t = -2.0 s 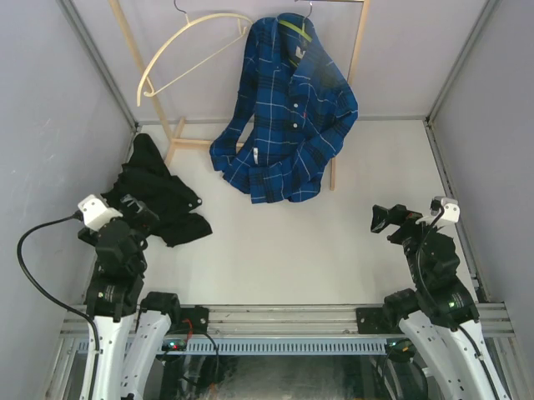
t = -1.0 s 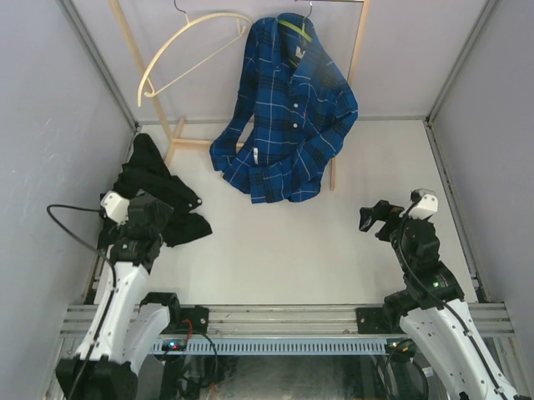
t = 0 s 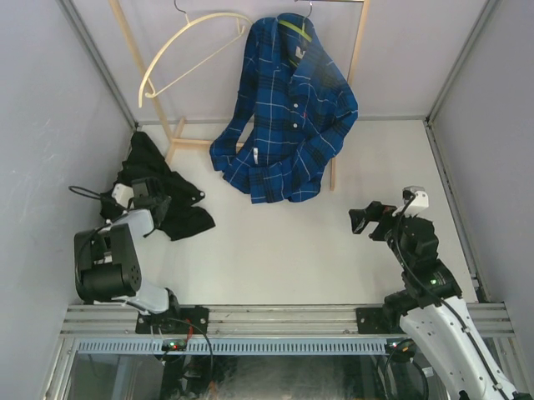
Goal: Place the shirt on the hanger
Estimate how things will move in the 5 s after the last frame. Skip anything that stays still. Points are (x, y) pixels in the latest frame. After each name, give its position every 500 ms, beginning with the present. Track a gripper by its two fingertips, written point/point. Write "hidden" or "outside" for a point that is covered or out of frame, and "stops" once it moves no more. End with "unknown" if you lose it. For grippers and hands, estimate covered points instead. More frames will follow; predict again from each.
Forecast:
black button-up shirt: (157, 194) (159, 193) (193, 216) (236, 225) (274, 235) (258, 238) stops
blue plaid shirt on green hanger: (286, 115) (286, 115) (286, 115) (289, 114) (300, 109) stops
robot's left gripper: (159, 215)/(164, 201) (169, 202)/(169, 202) (226, 215)/(226, 215) (277, 221)/(277, 221) (298, 220)/(298, 221) (224, 225)/(244, 225) (203, 210)/(234, 211) (238, 214)/(268, 225) (241, 217)/(260, 226) (232, 215)/(243, 220) (242, 220)/(250, 223)
robot's right gripper: (351, 210)/(379, 213) (352, 210)/(380, 213) (352, 212)/(379, 215) (358, 209)/(383, 216) (364, 212)/(389, 221) (352, 216)/(376, 224) (343, 217)/(367, 223) stops

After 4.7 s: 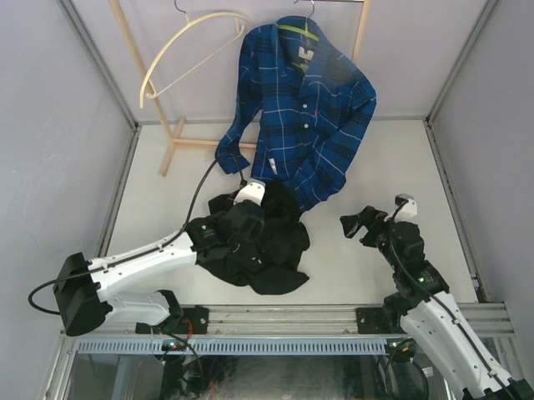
black button-up shirt: (256, 239) (256, 240) (254, 241) (252, 238) (252, 236) (253, 237) (254, 235) (255, 231) (267, 210) (279, 165) (279, 174)
robot's left gripper: (238, 215)/(247, 219) (239, 225)/(246, 228) (229, 218)/(229, 218) (220, 181)/(220, 181) (252, 177)/(252, 177) (254, 187)/(254, 187) (248, 184)/(248, 184) (240, 178)/(240, 178) (231, 155)/(231, 155) (206, 73)/(206, 73) (221, 102)/(221, 102)
robot's right gripper: (342, 218)/(365, 223) (342, 218)/(365, 224) (342, 218)/(365, 224) (341, 213)/(366, 214) (310, 230)/(328, 212) (286, 226)/(298, 207) (282, 220)/(289, 208) (288, 207)/(288, 206) (319, 155)/(320, 154) (326, 83)/(327, 83) (313, 128)/(314, 127)

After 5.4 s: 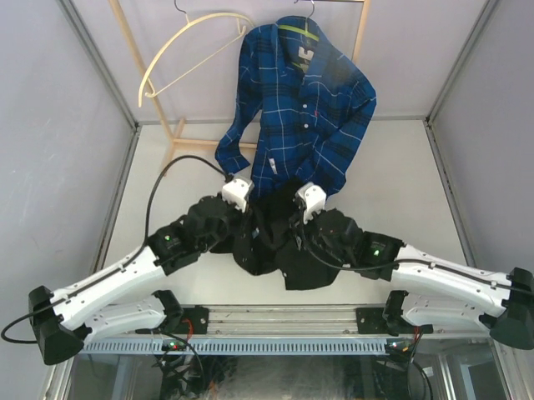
robot's left gripper: (251, 210)/(251, 210) (245, 208)/(246, 208) (236, 194)/(237, 194) (235, 194)/(236, 194) (236, 195)/(237, 195) (234, 205)/(246, 208) (233, 220)/(249, 224) (230, 226)/(239, 228) (235, 215)/(237, 215) (234, 224)/(244, 226) (237, 222)/(237, 222)
robot's right gripper: (287, 228)/(297, 220) (289, 252)/(303, 234) (299, 239)/(314, 220) (284, 224)/(296, 207) (289, 221)/(295, 213) (295, 212)/(296, 211) stops

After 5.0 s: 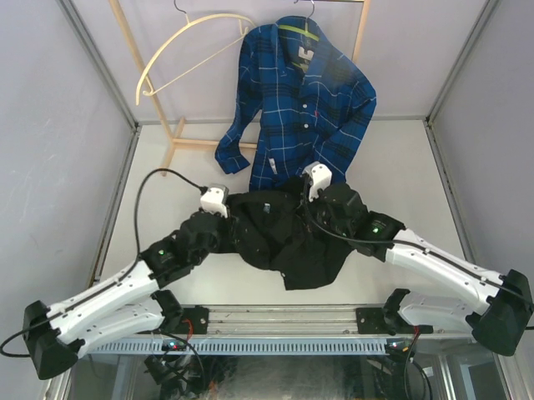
black button-up shirt: (281, 233) (274, 200) (262, 156) (245, 168) (268, 212) (269, 212) (267, 184) (273, 209) (276, 232) stops
robot's left gripper: (237, 218)/(237, 218) (219, 155)/(219, 155) (180, 89)/(180, 89) (148, 93)/(148, 93) (209, 140)/(209, 140) (215, 147)/(215, 147) (215, 102)/(215, 102) (218, 155)/(218, 155) (230, 208)/(230, 208) (245, 211)/(245, 211) (233, 200)/(243, 201)
robot's right gripper: (297, 210)/(297, 210) (315, 142)/(316, 141) (323, 65)/(324, 64) (302, 86)/(303, 85) (303, 105)/(304, 104) (305, 133)/(306, 133) (311, 91)/(312, 90) (307, 151)/(308, 150) (307, 202)/(308, 202) (311, 203)/(311, 203) (301, 201)/(311, 200)

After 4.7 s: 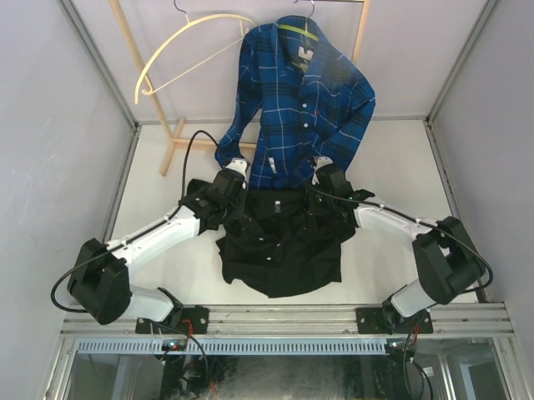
cream plastic hanger: (189, 47) (189, 47) (189, 47) (189, 47) (189, 47) (189, 47) (191, 47) (194, 47) (196, 49) (205, 50) (209, 46)
robot's left gripper: (242, 207)/(242, 207) (216, 189)/(235, 191) (174, 173)/(199, 175) (116, 122)/(149, 115) (104, 86)/(136, 80) (119, 74)/(145, 72) (132, 87)/(153, 82) (149, 85)/(163, 82) (161, 79)/(175, 79) (193, 78)/(195, 79) (195, 75)/(197, 76)
robot's right gripper: (304, 205)/(306, 205) (303, 192)/(321, 187) (310, 216)/(330, 211) (314, 218)/(338, 215) (315, 224)/(339, 218) (311, 231)/(333, 224) (308, 236)/(329, 227) (304, 240)/(325, 231) (303, 241)/(324, 232) stops

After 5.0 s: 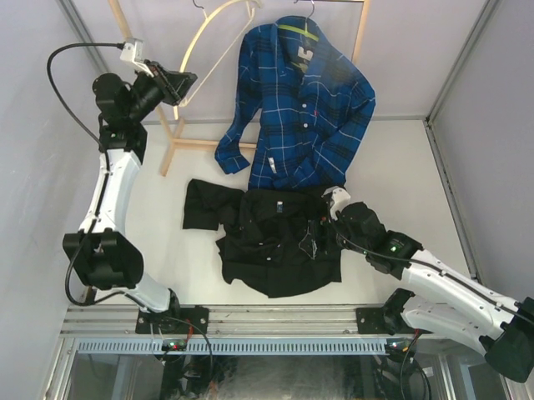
cream plastic hanger: (209, 45) (197, 47) (184, 74) (233, 137) (262, 168) (270, 178) (272, 177) (271, 174) (272, 172) (278, 175) (282, 176)
robot's left gripper: (194, 75)/(196, 75) (185, 79)/(187, 79) (178, 113)/(181, 113) (228, 170)/(231, 171) (243, 192)/(245, 194) (252, 201)/(255, 203) (254, 204)/(257, 206) (253, 202)/(256, 204) (249, 201)/(252, 203) (253, 203)/(255, 205) (255, 203)/(265, 215)
robot's right gripper: (300, 245)/(321, 235) (299, 246)/(320, 236) (304, 236)/(325, 227) (303, 207)/(324, 203) (307, 192)/(328, 187) (289, 179)/(304, 189) (281, 176)/(295, 186) (289, 174)/(303, 181) (298, 178)/(309, 181) (268, 175)/(271, 178) (273, 172)/(273, 172)

